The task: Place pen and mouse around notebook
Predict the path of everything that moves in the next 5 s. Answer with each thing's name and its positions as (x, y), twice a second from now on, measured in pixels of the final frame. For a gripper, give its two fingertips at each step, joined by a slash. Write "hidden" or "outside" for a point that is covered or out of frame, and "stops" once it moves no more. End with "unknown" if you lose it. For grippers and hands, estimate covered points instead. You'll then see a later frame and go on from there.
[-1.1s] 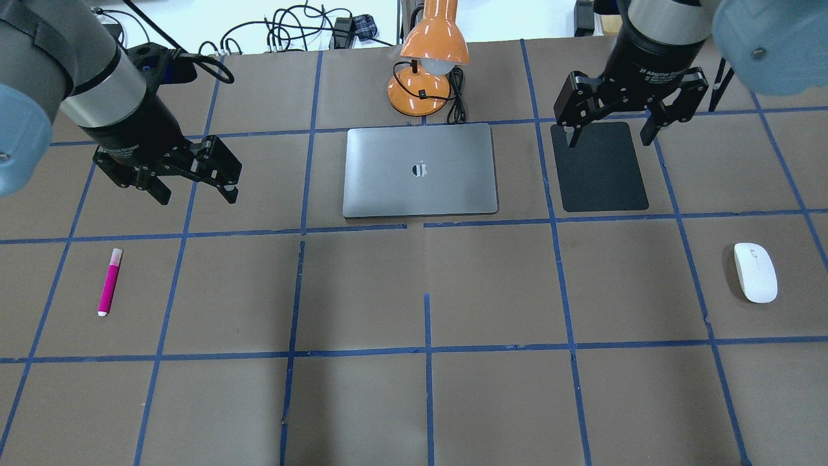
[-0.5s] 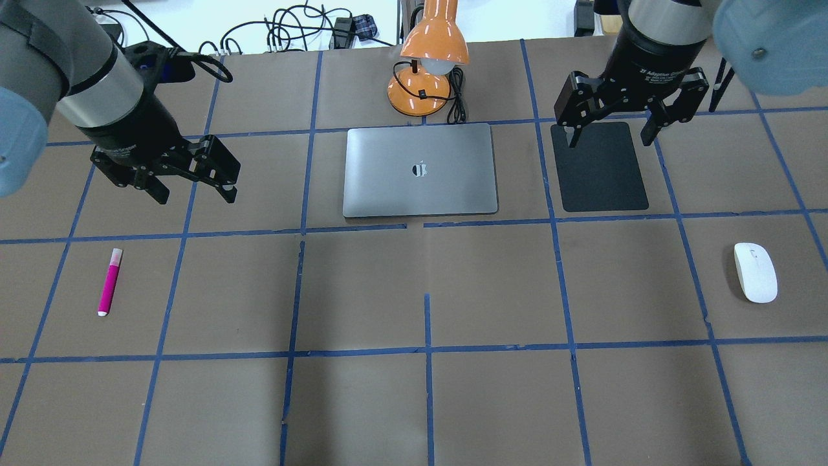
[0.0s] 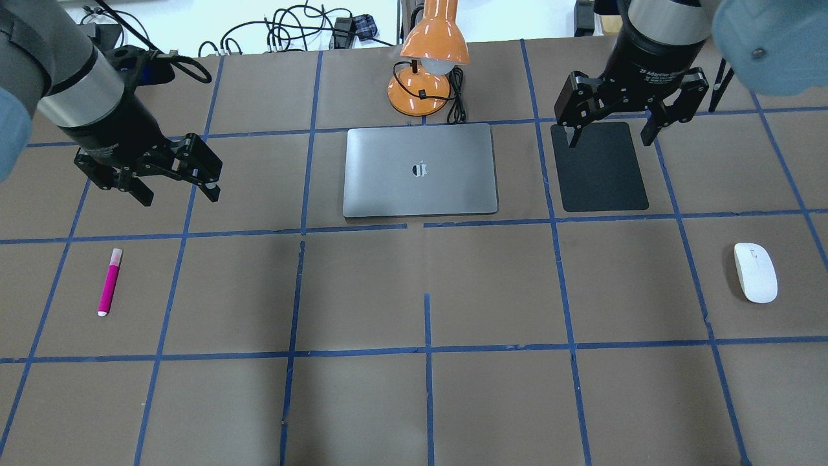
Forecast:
pink marker pen: (110, 282) (110, 282) (110, 282) (110, 282) (110, 282) (110, 282) (111, 282) (125, 270) (157, 241) (190, 211) (287, 205)
white computer mouse: (756, 272) (756, 272) (756, 272) (756, 272) (756, 272) (756, 272) (756, 272) (760, 266) (772, 249) (784, 232) (698, 174)
robot's left gripper: (154, 202)/(215, 198) (120, 213)/(177, 202) (90, 231)/(141, 224) (69, 261)/(117, 254) (84, 268)/(128, 262) (100, 273)/(131, 268) (102, 271)/(129, 268) (110, 268)/(118, 267) (107, 241)/(116, 239) (182, 207)/(190, 203) (279, 196)/(286, 190)
robot's right gripper: (572, 142)/(640, 141) (580, 141)/(647, 139) (674, 148)/(736, 140) (725, 198)/(779, 191) (735, 241)/(784, 237) (738, 258)/(787, 255) (732, 267)/(780, 264) (727, 274)/(773, 271) (733, 273)/(769, 271) (757, 234)/(789, 231) (687, 160)/(718, 157)

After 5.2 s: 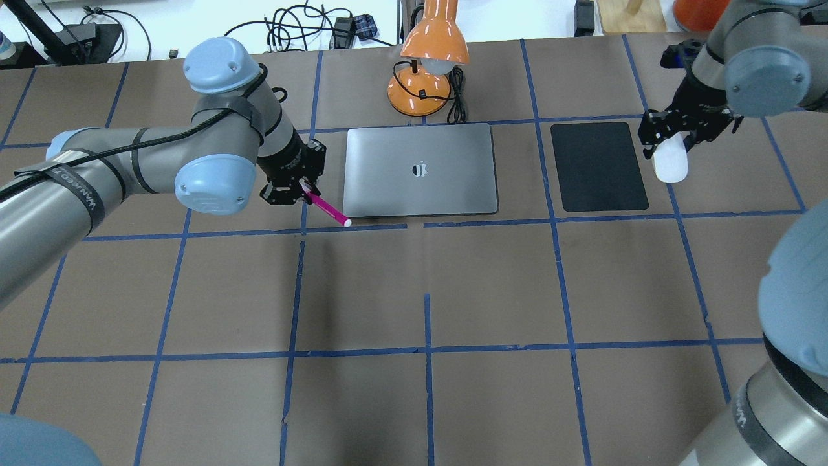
pink marker pen: (320, 203) (374, 226) (407, 239) (419, 249) (424, 256) stops
white computer mouse: (669, 154) (613, 168) (595, 169) (594, 169) stops
robot's left gripper: (308, 201)/(314, 195) (365, 227)/(369, 220) (393, 238)/(397, 231) (406, 252)/(409, 245) (409, 259)/(411, 252) (410, 266)/(413, 257) (394, 266)/(411, 229) (330, 222)/(366, 192) (266, 175)/(313, 159) (190, 159)/(247, 149) (164, 164)/(227, 157)
robot's right gripper: (648, 156)/(678, 155) (582, 169)/(611, 170) (577, 168)/(605, 169) (577, 170)/(605, 170) (572, 166)/(612, 167) (580, 130)/(626, 130) (557, 105)/(614, 104) (536, 126)/(600, 122) (556, 147)/(621, 140) (586, 160)/(654, 159) (586, 163)/(654, 162)

